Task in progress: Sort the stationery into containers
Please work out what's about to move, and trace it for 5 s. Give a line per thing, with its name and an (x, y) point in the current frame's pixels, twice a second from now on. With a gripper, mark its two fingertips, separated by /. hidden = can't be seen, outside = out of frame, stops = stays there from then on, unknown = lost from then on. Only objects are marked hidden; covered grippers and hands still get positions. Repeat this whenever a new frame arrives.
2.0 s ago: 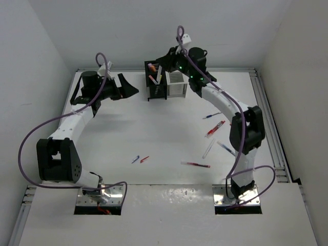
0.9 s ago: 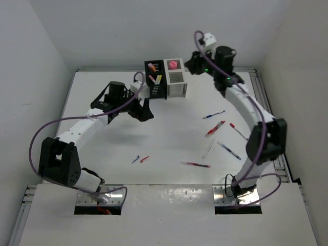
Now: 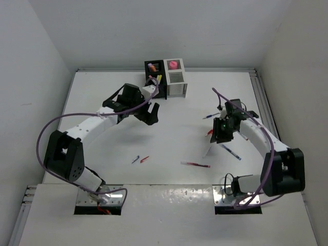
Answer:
pale white marker: (209, 149) (209, 149) (210, 149) (209, 150) hidden (156, 66) hidden hidden hidden (160, 80) (160, 80)
robot's left gripper: (147, 113)/(158, 121) (141, 114)/(153, 121) (137, 114)/(149, 120) (136, 114)/(147, 118) (122, 101)/(135, 102) (117, 102)/(129, 101) (117, 102)/(128, 101) (119, 94)/(130, 98) (122, 100)/(132, 106) (122, 101)/(132, 108) (122, 102)/(132, 108)
robot's right gripper: (211, 142)/(216, 142) (209, 143)/(214, 144) (209, 147)/(211, 148) (207, 142)/(208, 142) (162, 63)/(163, 63) (154, 63)/(155, 63) (152, 79)/(161, 75) (217, 62)/(224, 58) (239, 115)/(244, 110) (234, 133)/(238, 128) (237, 134)/(239, 131)

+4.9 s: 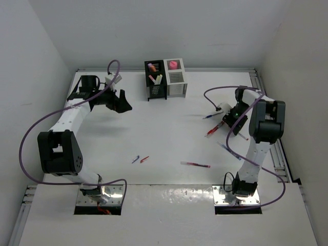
white marker with red cap: (239, 132) (233, 132) (182, 69) (156, 67) (156, 77) (156, 80) stops
dark red pen with clear cap: (196, 165) (196, 165) (196, 165) (196, 165) (196, 165) (196, 165) (196, 165) (196, 165) (196, 165) (183, 131) (185, 60)
robot's left gripper: (122, 102)/(132, 108) (122, 102)/(132, 107) (117, 94)/(129, 99) (107, 95)/(120, 98) (106, 98)/(120, 102) (106, 98)/(119, 104) (105, 100)/(119, 106) (103, 105)/(118, 110) (102, 108)/(117, 111) (97, 106)/(113, 109) (102, 98)/(116, 101)
robot's right gripper: (235, 135)/(239, 130) (233, 131)/(233, 131) (186, 60)/(187, 60) (156, 66)/(157, 65) (152, 73)/(160, 69) (182, 84)/(184, 81) (200, 162)/(202, 155) (194, 165)/(195, 158) (190, 167)/(191, 160) (178, 133)/(178, 133) (186, 43)/(186, 42)

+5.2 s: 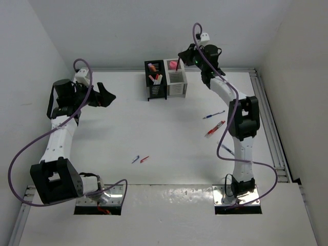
dark red pen with clear cap: (179, 61) (179, 78) stops
blue pen with clear cap: (229, 151) (229, 151) (229, 151) (229, 150) (228, 149) (202, 83) (180, 66) (177, 77) stops
robot's left gripper: (101, 94)/(115, 96) (101, 93)/(115, 95) (100, 96)/(115, 99) (99, 98)/(114, 101) (100, 99)/(115, 102) (100, 96)/(115, 99) (102, 96)/(116, 98) (101, 93)/(115, 95) (103, 95)/(117, 99) (111, 101)/(123, 106) (114, 103)/(126, 108)
robot's right gripper: (180, 54)/(181, 53) (179, 67)/(184, 66) (212, 117)/(216, 114) (221, 147)/(226, 142) (225, 148)/(226, 147) (198, 69)/(199, 69) (180, 61)/(180, 61) (176, 65)/(185, 63) (213, 85)/(218, 83) (219, 127)/(219, 124) (218, 128)/(217, 124)

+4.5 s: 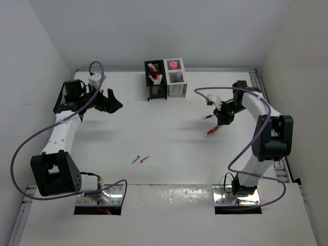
translucent red pen: (215, 129) (215, 129) (215, 129) (215, 129) hidden hidden (188, 112) (180, 71) (175, 73) (176, 78) (176, 78)
robot's left gripper: (110, 100)/(123, 105) (114, 103)/(126, 108) (115, 103)/(127, 109) (115, 103)/(127, 108) (115, 104)/(127, 109) (115, 103)/(127, 108) (115, 102)/(127, 108) (112, 98)/(124, 102) (111, 100)/(123, 105) (135, 121)/(141, 130) (141, 146)/(145, 154)
robot's right gripper: (218, 124)/(219, 122) (219, 129)/(217, 124) (217, 130)/(215, 126) (218, 130)/(216, 127) (217, 139)/(215, 137) (214, 146)/(212, 144) (188, 126)/(188, 125) (180, 56)/(181, 56) (172, 61)/(176, 59) (186, 68)/(191, 66) (213, 99)/(218, 97)

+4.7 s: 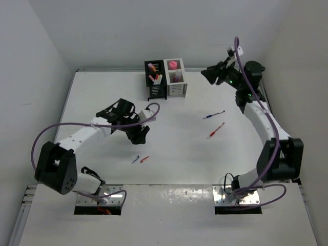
red pen cap: (145, 159) (145, 159) (145, 159) (145, 160) (145, 160) (159, 133) (166, 121) (169, 118) (170, 117) (170, 118) (169, 110)
robot's left gripper: (142, 136)/(145, 143) (140, 150)/(145, 158) (145, 155)/(149, 161) (143, 158)/(146, 162) (143, 161)/(144, 162) (158, 138)/(158, 140) (167, 121)/(167, 123) (169, 119)/(169, 121) (170, 119)/(170, 121) (170, 116)/(171, 123) (153, 101)/(164, 113)
robot's right gripper: (202, 71)/(206, 68) (216, 104)/(221, 102) (217, 105)/(222, 103) (217, 106)/(222, 104) (217, 107)/(221, 105) (207, 110)/(209, 107) (182, 103)/(183, 102) (173, 108)/(174, 106) (169, 112)/(170, 110) (169, 112)/(169, 112) (169, 102)/(169, 102)

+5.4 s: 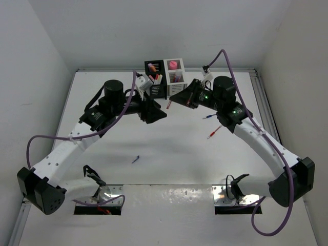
red pen cap: (169, 104) (169, 103) (168, 101) (168, 100) (168, 100) (161, 104) (156, 105) (153, 106) (151, 106) (149, 108) (148, 107)
uncapped red pen: (216, 131) (216, 131) (216, 131) (216, 131) (216, 131) (216, 131) (216, 131) (216, 131) (217, 133) (209, 127) (188, 111)
robot's left gripper: (161, 106)/(167, 115) (164, 105)/(170, 111) (168, 105)/(170, 107) (170, 105)/(171, 106) (168, 106)/(169, 107) (159, 109)/(160, 110) (155, 110)/(156, 111) (153, 110)/(154, 111) (150, 111)/(151, 112) stops
robot's right gripper: (170, 97)/(171, 98) (169, 97)/(170, 97) (169, 94)/(169, 94) (169, 95)/(169, 95) (177, 92)/(182, 93) (213, 117)/(216, 119) (216, 126)/(222, 129) (216, 127)/(220, 129) (218, 129)/(218, 129) (216, 126)/(216, 126) (183, 105)/(184, 105)

